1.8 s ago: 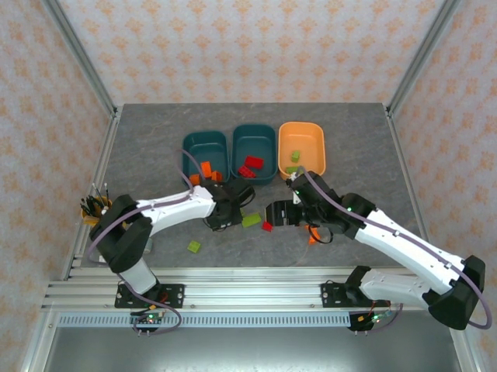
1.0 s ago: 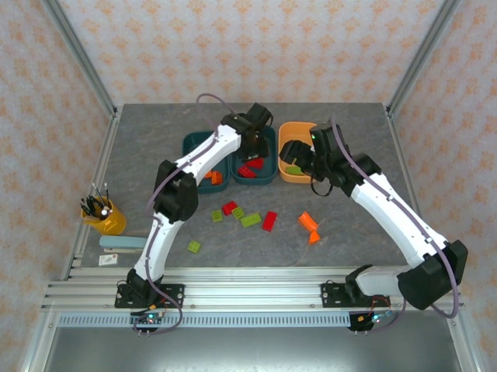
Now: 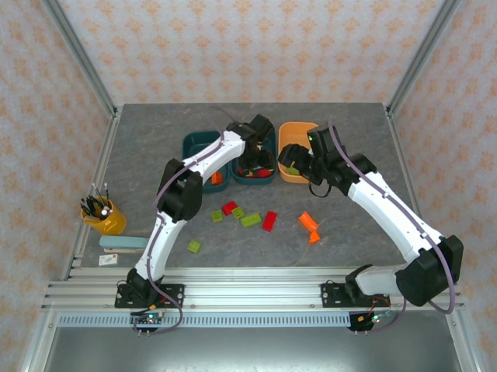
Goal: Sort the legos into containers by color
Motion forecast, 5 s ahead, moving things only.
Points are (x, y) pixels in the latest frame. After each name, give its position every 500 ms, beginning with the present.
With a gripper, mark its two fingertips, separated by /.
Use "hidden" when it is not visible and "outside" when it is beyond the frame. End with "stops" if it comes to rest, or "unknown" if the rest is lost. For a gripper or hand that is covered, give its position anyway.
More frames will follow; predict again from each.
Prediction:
small green lego brick: (193, 246) (193, 246) hidden hidden hidden hidden hidden hidden hidden (308, 163) (309, 163)
robot's left gripper: (253, 174)/(269, 170) (212, 166)/(233, 159) (140, 228)/(160, 215) (126, 240)/(146, 226) (125, 240)/(145, 226) (156, 221)/(175, 210) (221, 189)/(240, 181) (242, 178)/(262, 172) (243, 178)/(262, 172) (243, 179)/(262, 173) (242, 182)/(262, 176)
robot's right gripper: (284, 158)/(303, 169) (258, 185)/(280, 185) (202, 252)/(219, 237) (189, 254)/(203, 240) (195, 248)/(201, 241) (217, 217)/(224, 212) (295, 162)/(303, 163) (298, 165)/(307, 167) (298, 157)/(304, 158) (304, 160)/(311, 161) (299, 149)/(315, 151)

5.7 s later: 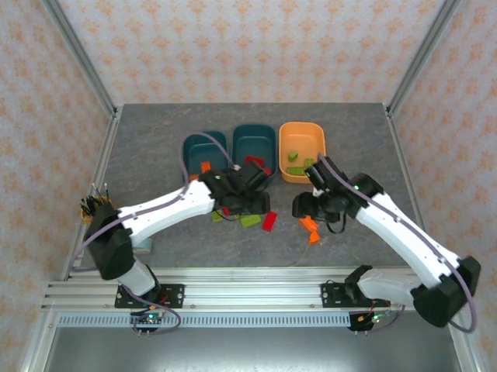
long orange lego piece: (308, 222) (308, 222) (308, 222) (283, 197) (258, 171) (226, 157) (214, 156) stops
robot's left gripper: (245, 207)/(264, 206) (283, 218)/(306, 212) (296, 230)/(313, 216) (301, 226)/(308, 220) (278, 187)/(285, 181) (207, 152)/(215, 148) (208, 158)/(216, 155) (206, 159)/(221, 153) (180, 161)/(200, 151) (158, 212)/(179, 197) (161, 211)/(182, 197)
robot's right gripper: (297, 211)/(316, 213) (327, 212)/(346, 219) (340, 217)/(358, 225) (339, 217)/(358, 225) (321, 209)/(339, 215) (264, 177)/(281, 182) (249, 169)/(266, 174) (250, 175)/(268, 179) (237, 208)/(254, 203) (233, 218)/(248, 210) (235, 215)/(242, 211)

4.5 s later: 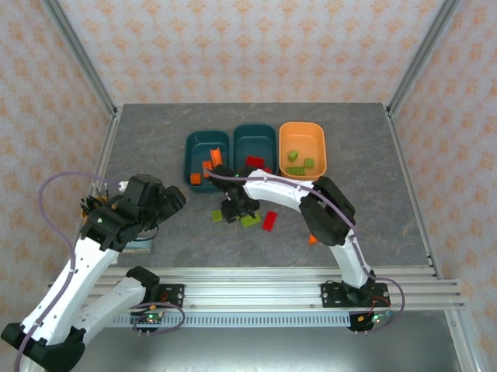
robot's left gripper: (158, 212)/(179, 197) (161, 211)/(182, 197) (202, 191)/(223, 180) (234, 173)/(255, 165) (236, 171)/(257, 165) (246, 184)/(267, 182) (290, 217)/(313, 219) (297, 240)/(322, 241) (305, 241)/(323, 240) (308, 240)/(318, 239) (294, 218)/(303, 218)
robot's right gripper: (233, 218)/(248, 210) (235, 215)/(242, 211) (267, 167)/(276, 166) (301, 139)/(308, 140) (296, 144)/(310, 148) (306, 140)/(323, 146) (335, 189)/(353, 200) (353, 188)/(370, 201) (359, 192)/(377, 204) (359, 192)/(377, 204) (352, 191)/(370, 203)

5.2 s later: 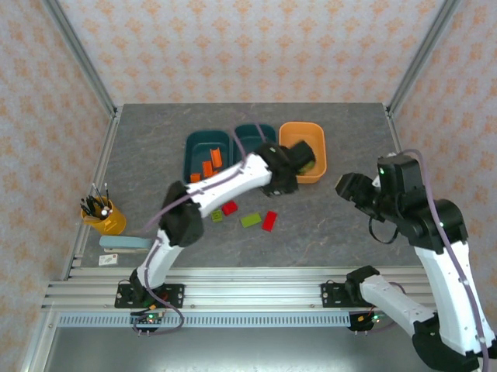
small red lego brick: (229, 208) (229, 208) (229, 208) (229, 208) (229, 208) (229, 208) (229, 208) (229, 209) (228, 209) hidden (255, 142)
robot's left gripper: (275, 191)/(284, 189) (203, 150)/(211, 147) (199, 150)/(207, 148) (196, 153)/(206, 150) (191, 147)/(207, 142) (178, 176)/(199, 168) (160, 217)/(182, 209) (158, 221)/(180, 213) (159, 221)/(180, 213) (176, 212)/(198, 205) (201, 179)/(222, 170)
robot's right gripper: (341, 184)/(358, 195) (267, 176)/(285, 181) (226, 153)/(243, 157) (223, 153)/(240, 157) (237, 158)/(254, 161) (234, 181)/(252, 186) (227, 198)/(243, 207) (226, 200)/(237, 209) (230, 204)/(235, 209) (243, 172)/(250, 175) (255, 135)/(261, 137)

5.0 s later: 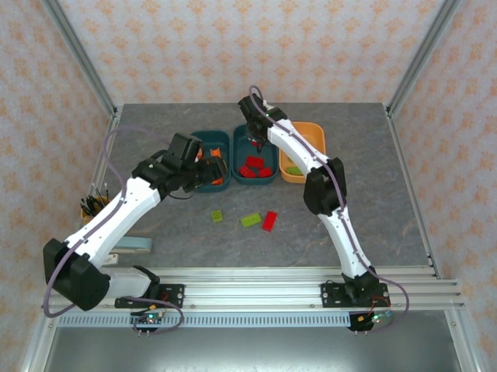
robot's left gripper: (201, 179)/(222, 170) (204, 176)/(224, 167) (203, 180)/(224, 172) (168, 217)/(187, 206) (155, 237)/(173, 225) (160, 241)/(176, 229) (176, 229)/(192, 217) (226, 186)/(243, 177) (241, 179)/(259, 170) (246, 181)/(265, 174) (266, 205)/(286, 207)
robot's right gripper: (255, 135)/(261, 137) (250, 144)/(262, 146) (255, 132)/(270, 135) (224, 205)/(243, 200) (204, 220)/(223, 212) (212, 220)/(222, 216) (231, 189)/(239, 188) (297, 156)/(304, 157) (296, 161)/(303, 163) (293, 155)/(305, 158) (311, 182)/(329, 191)

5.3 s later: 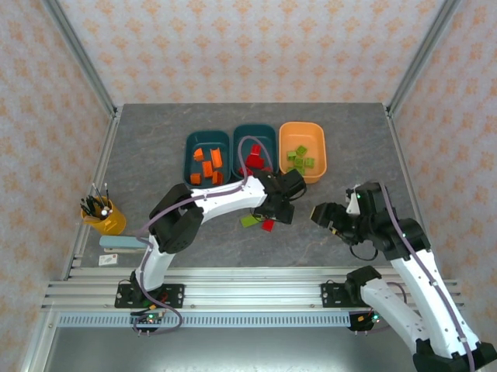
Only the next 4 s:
long red lego brick: (269, 221) (270, 221) (270, 221) (271, 221) (270, 216) (265, 180) (259, 141) (265, 150) (265, 153)
robot's left gripper: (265, 214)/(284, 219) (266, 215)/(281, 219) (264, 212)/(280, 217) (264, 212)/(279, 216) (269, 216)/(276, 218) (258, 166)/(266, 166) (256, 140)/(262, 138) (260, 146)/(269, 143) (252, 142)/(267, 138)
robot's right gripper: (313, 216)/(330, 227) (314, 223)/(330, 235) (314, 225)/(330, 236) (314, 226)/(330, 237) (314, 226)/(330, 237) (306, 197)/(319, 209) (284, 159)/(298, 171) (281, 152)/(294, 166) (279, 164)/(295, 175)

